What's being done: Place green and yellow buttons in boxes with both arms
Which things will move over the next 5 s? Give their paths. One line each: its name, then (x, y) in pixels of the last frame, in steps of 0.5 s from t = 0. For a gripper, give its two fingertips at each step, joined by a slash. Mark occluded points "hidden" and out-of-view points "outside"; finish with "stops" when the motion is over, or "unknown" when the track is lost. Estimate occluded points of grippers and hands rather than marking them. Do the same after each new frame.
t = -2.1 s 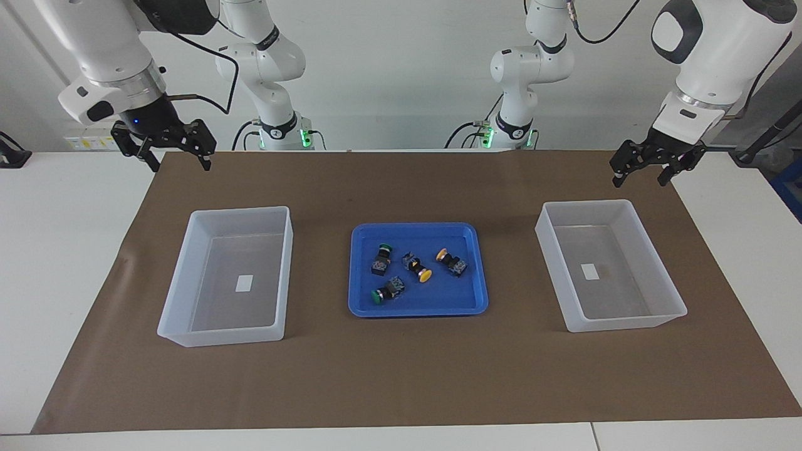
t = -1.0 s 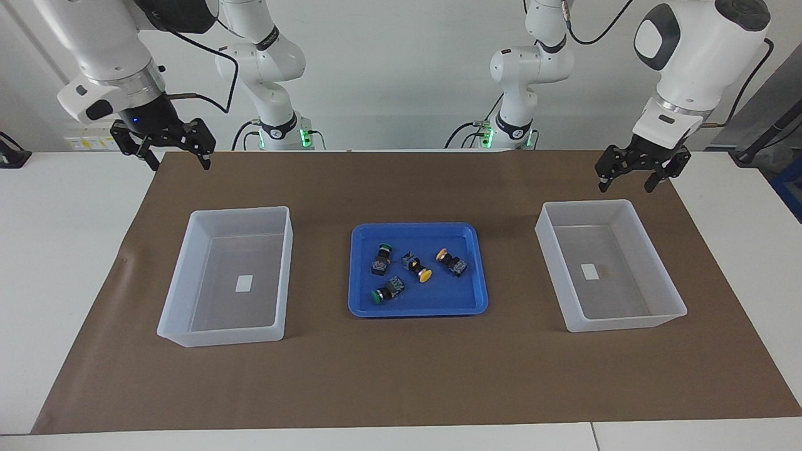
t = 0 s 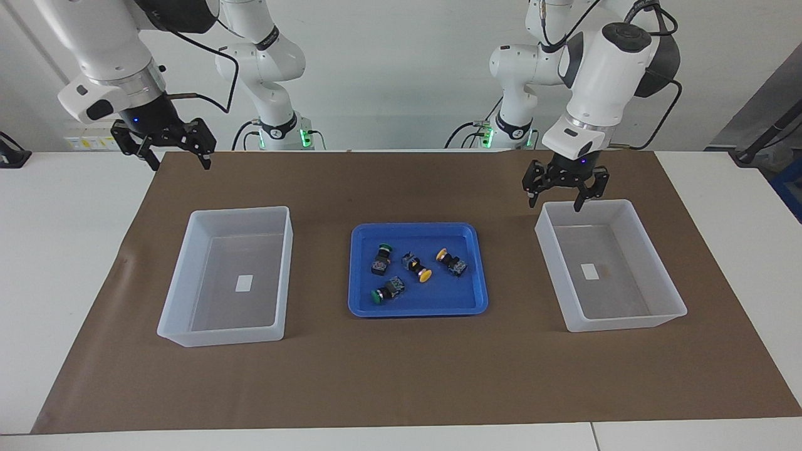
yellow button: (451, 262) (451, 262) (451, 262) (451, 262) (451, 262) (451, 262) (451, 262) (461, 262) (499, 264) (550, 271) (601, 277)
robot's left gripper: (534, 206)/(576, 209) (516, 244)/(550, 237) (501, 276)/(532, 264) (451, 277)/(479, 261) (435, 272)/(460, 255) (439, 271)/(464, 254) (444, 271)/(461, 259) (454, 269)/(464, 262) (494, 267)/(506, 261) (558, 273)/(572, 270) (603, 278)/(618, 277)
robot's right gripper: (158, 167)/(206, 166) (158, 167)/(206, 166) (159, 166)/(206, 165) (159, 166)/(206, 165) (159, 166)/(206, 165) (159, 167)/(207, 166) (159, 167)/(207, 166) (160, 167)/(208, 167) (179, 170)/(225, 173) (276, 215)/(317, 220) (334, 266)/(370, 272)

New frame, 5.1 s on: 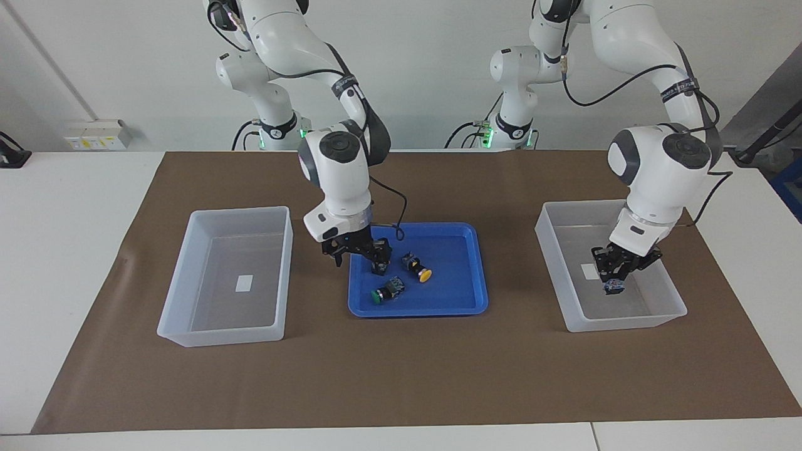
yellow button: (612, 278) (596, 283) (590, 288) stops
yellow button: (417, 267) (417, 267) (417, 267) (417, 267) (417, 267) (417, 267) (417, 267) (417, 267) (417, 267) (419, 265) (437, 259)
green button: (381, 259) (381, 259) (381, 259) (376, 263) (301, 262) (229, 274) (225, 284) (229, 289) stops
robot's left gripper: (606, 279)/(621, 278) (590, 284)/(604, 283) (585, 291)/(605, 289) (582, 291)/(618, 288) (576, 277)/(617, 277) (502, 265)/(543, 266) (445, 260)/(482, 255) (411, 271)/(443, 261) (402, 274)/(430, 262) (411, 273)/(421, 268) (428, 264)/(439, 261)
robot's right gripper: (340, 265)/(376, 271) (364, 248)/(397, 254) (369, 252)/(392, 256) (375, 259)/(386, 261) (301, 255)/(314, 257) (219, 267)/(232, 267) (224, 284)/(237, 285) (212, 281)/(243, 283) (225, 270)/(263, 273) (289, 257)/(323, 265) (338, 250)/(368, 262)

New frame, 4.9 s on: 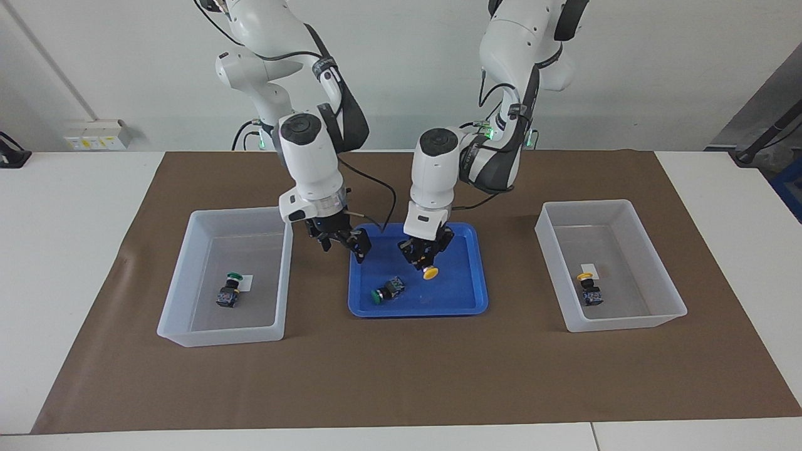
yellow button: (422, 263) (484, 248) (546, 246) (595, 250) (615, 256) (618, 264) (612, 277) stops
green button: (387, 291) (387, 291) (387, 291) (386, 290) (383, 283) (345, 275) (272, 272) (250, 264) (249, 265) (258, 271) (258, 271)
robot's left gripper: (417, 269)/(428, 265) (478, 250)/(491, 248) (537, 246)/(551, 245) (590, 248)/(604, 248) (602, 256)/(616, 257) (615, 267)/(628, 267) (597, 280)/(626, 281) (600, 272)/(636, 274) (591, 238)/(631, 241) (575, 183)/(618, 185) (584, 162)/(628, 163)
robot's right gripper: (328, 250)/(359, 261) (357, 261)/(386, 275) (380, 275)/(407, 291) (383, 275)/(406, 288) (391, 277)/(403, 284) (354, 251)/(368, 258) (271, 257)/(288, 259) (249, 251)/(265, 250) (248, 254)/(263, 253) (237, 255)/(271, 253) (195, 219)/(238, 218)

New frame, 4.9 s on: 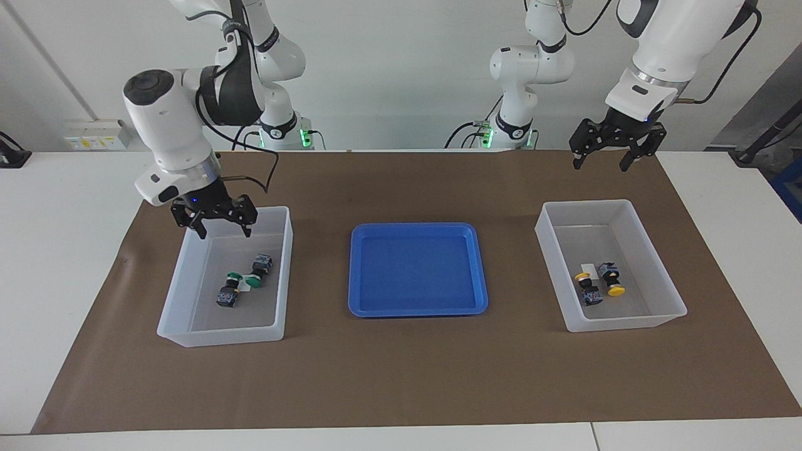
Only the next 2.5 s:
robot's left gripper: (579, 166)/(623, 167) (593, 160)/(637, 164) (596, 162)/(641, 165) (604, 164)/(648, 167) stops
robot's right gripper: (205, 235)/(247, 234) (161, 169)/(207, 169) (160, 154)/(207, 154) stops

